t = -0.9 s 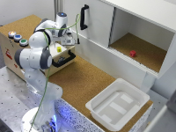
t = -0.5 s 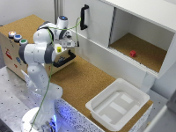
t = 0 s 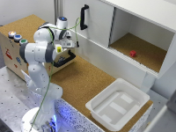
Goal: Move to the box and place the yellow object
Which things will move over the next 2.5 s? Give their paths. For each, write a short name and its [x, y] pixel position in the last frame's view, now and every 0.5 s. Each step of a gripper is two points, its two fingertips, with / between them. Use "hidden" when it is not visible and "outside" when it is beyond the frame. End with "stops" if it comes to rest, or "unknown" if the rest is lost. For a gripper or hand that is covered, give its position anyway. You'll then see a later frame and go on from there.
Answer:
yellow cube: [59, 49] [59, 49] [61, 47] [66, 45] [74, 47] [90, 58]
gripper: [65, 47]/[56, 47] [62, 46]/[59, 47] [62, 45]/[59, 45] [67, 41]/[63, 42] [76, 43]/[73, 43] [90, 54]/[87, 53]

